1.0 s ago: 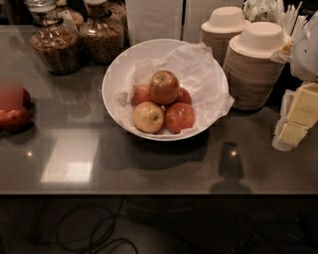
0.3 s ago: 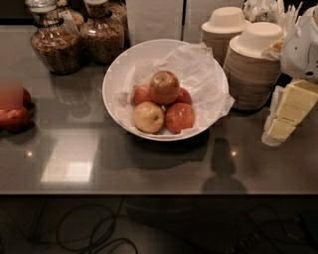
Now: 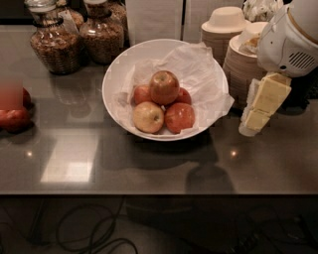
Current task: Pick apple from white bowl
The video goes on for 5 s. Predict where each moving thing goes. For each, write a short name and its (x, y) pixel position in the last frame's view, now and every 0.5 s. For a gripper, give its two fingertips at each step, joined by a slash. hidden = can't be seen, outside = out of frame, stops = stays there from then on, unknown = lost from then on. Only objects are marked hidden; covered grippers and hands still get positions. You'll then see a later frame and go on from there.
robot gripper with yellow fingers: (246, 132)/(240, 50) (239, 130)/(237, 49) (217, 124)/(226, 49) (207, 118)/(220, 49) (193, 117)/(204, 53) (179, 117)/(186, 57) (172, 117)/(175, 60) (170, 114)/(173, 64) (164, 105)/(165, 74) stops

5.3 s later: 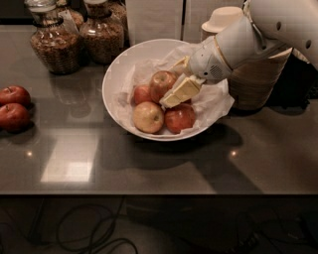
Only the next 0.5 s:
red-yellow apple: (164, 88) (155, 72)
robot gripper with yellow fingers: (163, 104)/(164, 76) (156, 89)/(157, 59)

